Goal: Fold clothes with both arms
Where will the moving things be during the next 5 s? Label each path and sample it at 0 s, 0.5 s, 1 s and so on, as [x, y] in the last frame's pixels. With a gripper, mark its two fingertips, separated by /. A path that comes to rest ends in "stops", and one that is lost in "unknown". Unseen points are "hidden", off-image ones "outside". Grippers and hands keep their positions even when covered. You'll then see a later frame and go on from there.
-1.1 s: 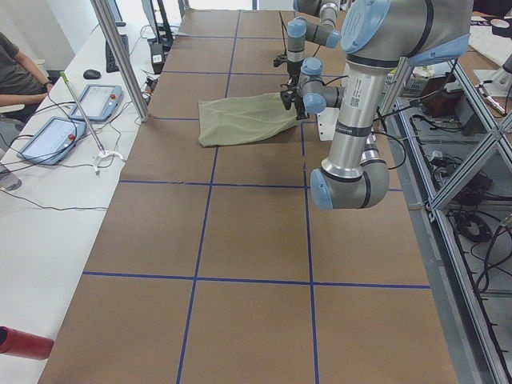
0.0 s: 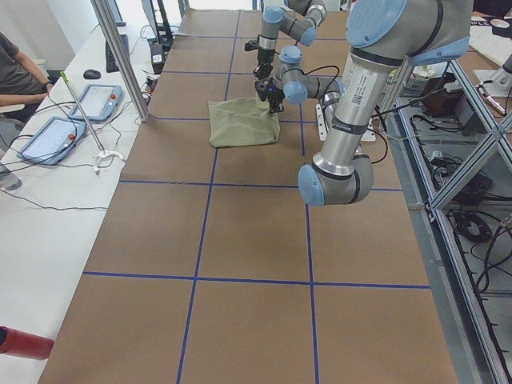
robot's left gripper: [272, 113]/[272, 112] [250, 116]/[249, 115] [228, 121]/[227, 120] [199, 137]/[195, 127] [195, 142]/[191, 127] [187, 152]/[188, 134] [161, 188]/[173, 170] [161, 234]/[180, 215] [181, 250]/[198, 228] [199, 279]/[212, 254] [216, 275]/[224, 248]
robot's right gripper: [262, 88]/[262, 88] [237, 92]/[238, 92] [225, 97]/[225, 97] [212, 98]/[218, 96] [207, 96]/[219, 91] [211, 94]/[220, 87] [208, 62]/[213, 54] [220, 36]/[220, 28] [232, 25]/[231, 18] [239, 23]/[240, 16] [241, 18]/[243, 11]

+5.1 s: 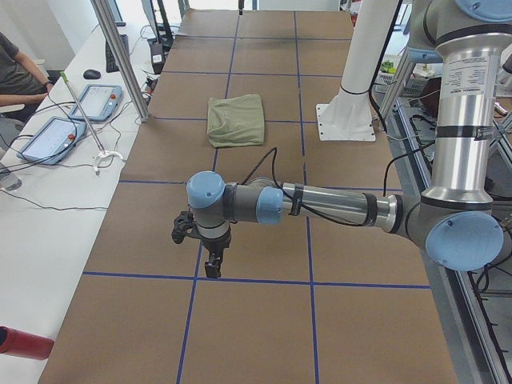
robot's left gripper: [217, 275]/[225, 248] [218, 275]/[226, 248] [215, 268]/[224, 242] [217, 267]/[225, 241] [221, 261]/[225, 234] stops
robot's right gripper: [242, 17]/[243, 11] [247, 9]/[251, 5] [252, 6]/[255, 0] [254, 7]/[257, 1] [254, 6]/[257, 1] [254, 6]/[257, 1] [254, 6]/[257, 1] [255, 7]/[258, 1] stops

